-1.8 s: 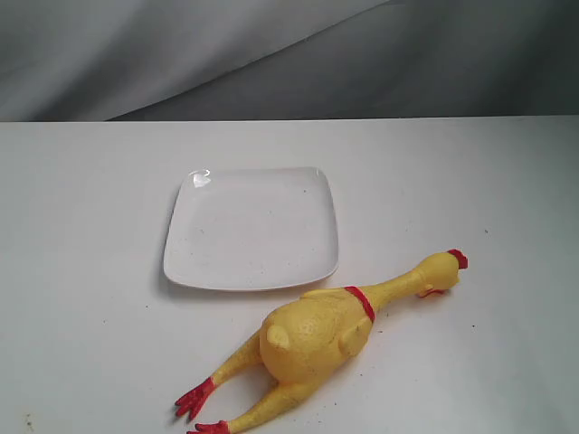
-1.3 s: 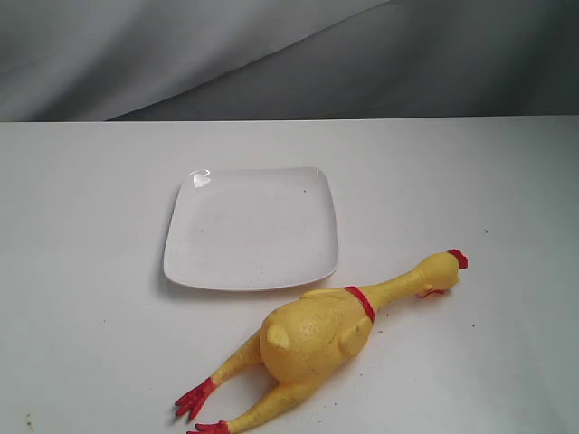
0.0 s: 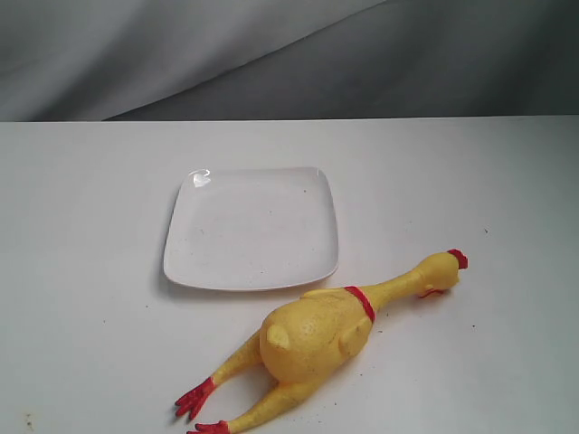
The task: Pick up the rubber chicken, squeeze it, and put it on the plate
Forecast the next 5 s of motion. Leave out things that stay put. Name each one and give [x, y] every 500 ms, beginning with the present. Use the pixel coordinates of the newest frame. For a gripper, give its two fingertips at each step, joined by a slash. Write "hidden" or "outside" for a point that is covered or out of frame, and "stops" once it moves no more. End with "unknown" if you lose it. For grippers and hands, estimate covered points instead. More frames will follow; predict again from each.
yellow rubber chicken: [318, 336] [318, 336] [318, 336] [321, 333] [331, 317] [329, 233] [297, 196] [278, 182] [278, 185] [281, 198] [285, 212]
robot's left gripper: outside outside outside outside outside outside outside outside outside [80, 30]/[136, 198] [172, 133]/[172, 227]
robot's right gripper: outside [577, 60]/[577, 60] [438, 198]/[439, 196] [390, 308]/[386, 262] [398, 304]/[397, 296] [431, 237]/[432, 228] [430, 250]/[432, 240] [421, 250]/[423, 241] [410, 238]/[412, 229] [369, 267]/[372, 261] [357, 268]/[360, 262]

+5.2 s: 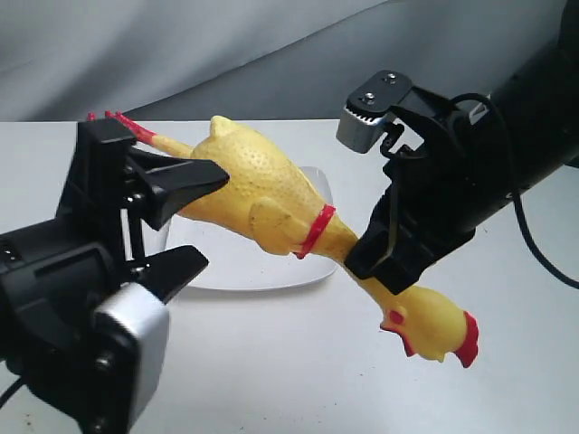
yellow rubber chicken: [286, 217] [275, 223] [272, 226] [273, 230] [271, 242] [273, 244] [277, 248] [280, 252] [276, 242] [274, 227] [276, 227]
robot's left gripper: [218, 172]/[200, 254] [240, 162]/[215, 237] [238, 191]/[219, 232] [232, 187]/[216, 224] [228, 167]/[211, 238] [231, 175]/[216, 238] [240, 177]/[222, 260] [250, 207]/[238, 261] [248, 199]/[234, 261] [251, 212]/[241, 252] [248, 202]/[235, 259]
robot's right gripper: [353, 267]/[356, 262] [342, 281]/[345, 275] [333, 282]/[336, 277] [329, 275]/[332, 269] [334, 280]/[336, 275] [336, 284]/[339, 278] [338, 283]/[341, 278] [344, 288]/[346, 283] [338, 272]/[341, 267] [333, 259]/[336, 255] [330, 257]/[334, 253]

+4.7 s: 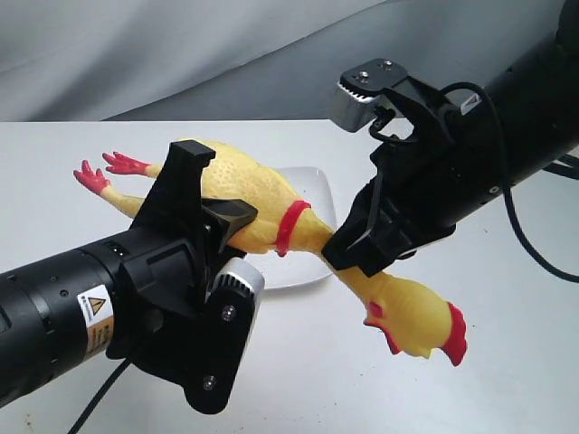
yellow rubber chicken: [274, 225] [278, 228] [282, 232] [273, 236] [269, 241] [266, 237] [261, 175] [267, 178] [275, 191] [286, 194] [295, 187]
white square plate: [252, 230] [252, 230] [252, 230] [252, 230] [252, 230] [252, 230] [252, 230] [257, 229] [263, 229] stops
robot's left gripper: [249, 210]/[239, 249] [238, 170]/[225, 267] [240, 203]/[234, 239] [243, 188]/[233, 253] [238, 193]/[233, 243] [236, 198]/[233, 237] outside/[103, 61] outside outside outside outside
robot's right gripper: [331, 258]/[334, 254] [330, 258]/[334, 254] [334, 272]/[337, 267] [330, 276]/[333, 272] [325, 280]/[328, 275] [324, 276]/[327, 272] [308, 199]/[312, 196] [289, 220]/[293, 217] [280, 230]/[302, 214] outside outside

